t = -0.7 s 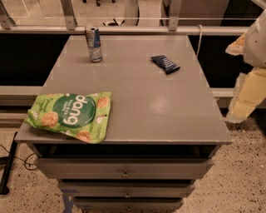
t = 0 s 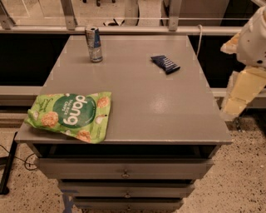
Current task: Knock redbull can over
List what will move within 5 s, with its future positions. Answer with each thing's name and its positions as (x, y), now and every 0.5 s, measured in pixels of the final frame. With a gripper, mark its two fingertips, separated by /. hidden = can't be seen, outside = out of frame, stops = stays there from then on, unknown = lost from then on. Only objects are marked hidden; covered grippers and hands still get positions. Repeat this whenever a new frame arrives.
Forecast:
blue and silver Red Bull can: (94, 45) (94, 45) (94, 45) (94, 45) (94, 45) (94, 45) (94, 45) (94, 45) (94, 45) (95, 45) (99, 47)
robot gripper: (224, 119)/(222, 49) (199, 111)/(202, 49) (174, 104)/(182, 49) (154, 98)/(167, 48) (141, 89)/(161, 45) (124, 72)/(148, 37) (109, 62)/(133, 33) (95, 55)/(116, 30) (81, 48)/(99, 28) (82, 45)/(92, 34) (88, 44)/(94, 37)

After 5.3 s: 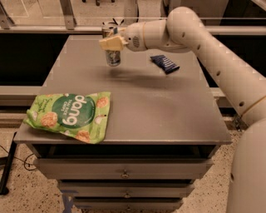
blue and silver Red Bull can: (111, 45) (127, 47) (137, 54) (139, 61) (132, 62) (122, 64) (112, 72) stops
robot gripper: (100, 44)/(106, 36) (116, 48)/(121, 40) (126, 59)/(130, 50) (129, 69)/(133, 58) (124, 70)/(127, 59) (113, 74)/(117, 62) (106, 83)/(111, 59) (107, 85)/(112, 55) (112, 84)/(118, 52) (125, 84)/(136, 50) (139, 83)/(154, 48)

